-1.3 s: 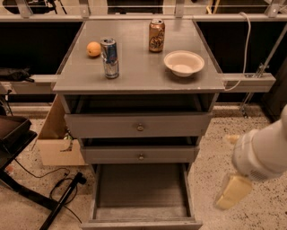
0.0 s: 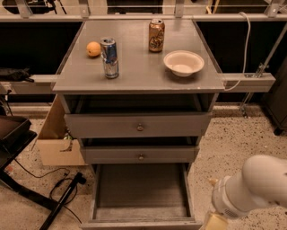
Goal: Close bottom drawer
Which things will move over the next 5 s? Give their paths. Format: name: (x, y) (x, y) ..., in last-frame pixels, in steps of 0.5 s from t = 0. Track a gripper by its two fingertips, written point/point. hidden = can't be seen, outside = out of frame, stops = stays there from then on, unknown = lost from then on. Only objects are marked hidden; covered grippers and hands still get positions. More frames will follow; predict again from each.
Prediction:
gray bottom drawer: (142, 198) (142, 198) (142, 198) (142, 198) (142, 198) (142, 198) (142, 198) (142, 197) (142, 195) (142, 192) (142, 188)
robot gripper with yellow fingers: (209, 181)/(202, 228) (205, 204)/(197, 228) (200, 228)/(193, 228) (195, 228)/(188, 228) (189, 228)/(183, 228) (182, 228)/(179, 228) (172, 228)/(171, 228) (163, 228)/(163, 228) (159, 228)/(159, 228) (158, 227)/(158, 228) (158, 219)/(158, 222)

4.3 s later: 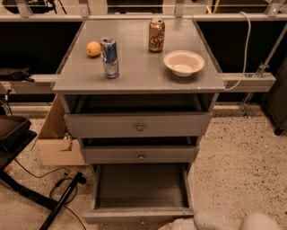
gray bottom drawer: (142, 193) (142, 189) (142, 186) (141, 182) (142, 180) (142, 178) (142, 177) (142, 176) stops
robot gripper with yellow fingers: (158, 228)/(158, 228) (158, 222)/(158, 224) (158, 208)/(159, 211) (158, 200)/(159, 203) (157, 193)/(158, 196) (157, 191)/(158, 194) (157, 186)/(157, 189) (156, 181)/(157, 184) (157, 177)/(158, 180) (157, 177)/(158, 180) (158, 174)/(157, 182)

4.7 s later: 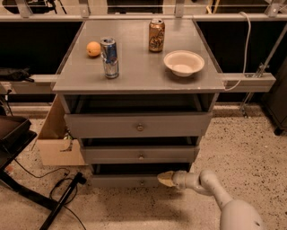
robot gripper with yellow fingers: (157, 177)/(158, 180) (158, 173)/(156, 183) (162, 169)/(156, 188) (164, 166)/(156, 188) (159, 170)/(155, 181) (153, 175)/(154, 177) (161, 173)/(162, 176) (175, 169)/(175, 172) (178, 167)/(179, 170) (178, 170)/(179, 172) (178, 177)/(179, 180)

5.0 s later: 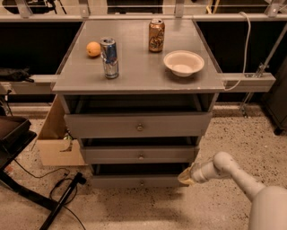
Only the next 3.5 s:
robot gripper with yellow fingers: (178, 177)/(179, 180) (174, 182)/(175, 185) (170, 188)/(170, 190) (167, 184)/(168, 186) (165, 179)/(166, 182) (166, 180)/(167, 183) (170, 183)/(171, 186) (176, 190)/(177, 193)

